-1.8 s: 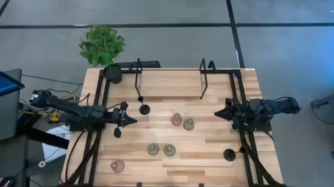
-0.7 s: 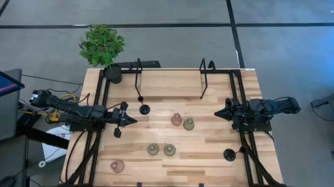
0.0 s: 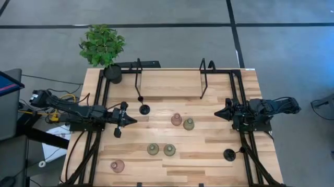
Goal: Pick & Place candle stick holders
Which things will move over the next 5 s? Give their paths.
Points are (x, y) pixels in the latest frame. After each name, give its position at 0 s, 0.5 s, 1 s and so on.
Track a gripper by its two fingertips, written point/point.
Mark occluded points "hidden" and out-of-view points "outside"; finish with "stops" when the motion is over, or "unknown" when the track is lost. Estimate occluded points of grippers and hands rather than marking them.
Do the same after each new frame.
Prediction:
left gripper: (137, 121)/(137, 122) (137, 121)/(137, 122) (137, 120)/(137, 122) (137, 119)/(137, 121) (136, 119)/(136, 121) (135, 119)/(135, 120) (136, 118)/(136, 120) (137, 114)/(138, 116) (138, 110)/(140, 112) (139, 108)/(142, 110) (140, 105)/(145, 108)
right gripper: (214, 113)/(214, 115) (214, 113)/(214, 115) (214, 113)/(214, 115) (214, 113)/(214, 115) (212, 110)/(212, 111) (210, 106)/(210, 107) (206, 105)/(206, 107) stops

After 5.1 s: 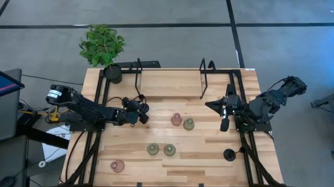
black candlestick holder: (143, 104) (145, 106) (146, 107) (148, 108) stops
left gripper: (140, 105)/(145, 108) (142, 106)/(146, 108) (144, 107)/(147, 109) (146, 108)/(147, 110) (145, 106)/(149, 110) (143, 103)/(150, 111) (138, 101)/(146, 107) (136, 100)/(145, 106) (141, 102)/(147, 109) (147, 104)/(151, 111) (147, 107)/(150, 110)
right gripper: (205, 103)/(205, 104) (205, 103)/(205, 105) (205, 103)/(205, 105) (205, 105)/(205, 107) (208, 113)/(208, 115) stops

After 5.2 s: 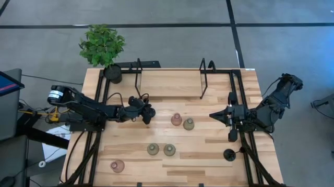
black candlestick holder: (149, 109) (155, 106) (154, 88) (155, 76) (160, 74) (165, 73) (169, 72) stops
left gripper: (148, 108)/(149, 110) (153, 105)/(155, 107) (152, 87)/(154, 88) (154, 75)/(156, 76) (159, 73)/(161, 75) (164, 72)/(166, 73) (168, 70)/(169, 72) (168, 70)/(170, 71) (169, 70)/(170, 72) (166, 67)/(175, 71) (170, 64)/(175, 72)

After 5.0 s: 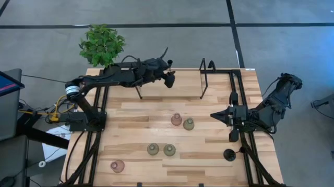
left gripper: (170, 64)/(175, 72) (175, 84)/(178, 91) (175, 94)/(176, 97) (175, 99)/(175, 100) (175, 102)/(175, 103) stops
right gripper: (210, 114)/(210, 116) (211, 116)/(211, 118) (214, 117)/(214, 118) (224, 120)/(224, 122) (236, 119)/(236, 121) (244, 127)/(244, 128) (248, 145)/(248, 146) (245, 149)/(244, 151) (244, 145)/(243, 150) (242, 145)/(241, 152) (241, 146)/(241, 153)

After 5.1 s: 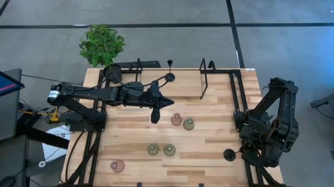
tall black candlestick holder: (234, 154) (234, 154) (235, 154) (229, 150) (214, 141) (199, 131) (190, 124) (185, 119) stops
left gripper: (174, 102)/(174, 103) (174, 102)/(174, 103) (174, 102)/(174, 103) (174, 105)/(174, 106) (178, 113)/(178, 114) (184, 115)/(183, 120) (185, 116)/(185, 122) (185, 118)/(184, 123) (183, 119)/(183, 123) (183, 122)/(183, 125) (183, 122)/(183, 124)
right gripper: (241, 146)/(241, 154) (241, 149)/(241, 153) (242, 152)/(242, 155) (237, 148)/(237, 151) (224, 139)/(224, 142) (210, 128)/(210, 132) (201, 121)/(201, 125) (194, 115)/(195, 119) (191, 115)/(191, 119) (191, 115)/(191, 119) (194, 114)/(195, 119)

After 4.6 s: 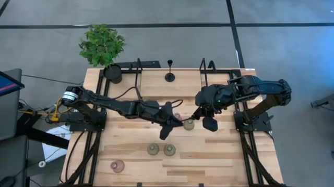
tall black candlestick holder: (183, 121) (183, 119) (183, 117) (183, 115) (183, 105) (177, 94) (173, 86) (175, 84) (176, 83) (173, 79) (171, 78)
left gripper: (183, 123)/(183, 125) (183, 122)/(183, 124) (183, 121)/(183, 123) (183, 119)/(184, 122) (184, 108)/(185, 110) (180, 95)/(181, 96) (177, 87)/(178, 88) (178, 84)/(179, 86) (178, 82)/(180, 84) (175, 77)/(176, 79) (174, 76)/(176, 78)
right gripper: (191, 115)/(192, 119) (195, 114)/(195, 118) (199, 113)/(199, 117) (204, 113)/(204, 117) (210, 112)/(210, 114) (217, 111)/(217, 112) (218, 114)/(218, 115) (218, 117)/(218, 119) stops

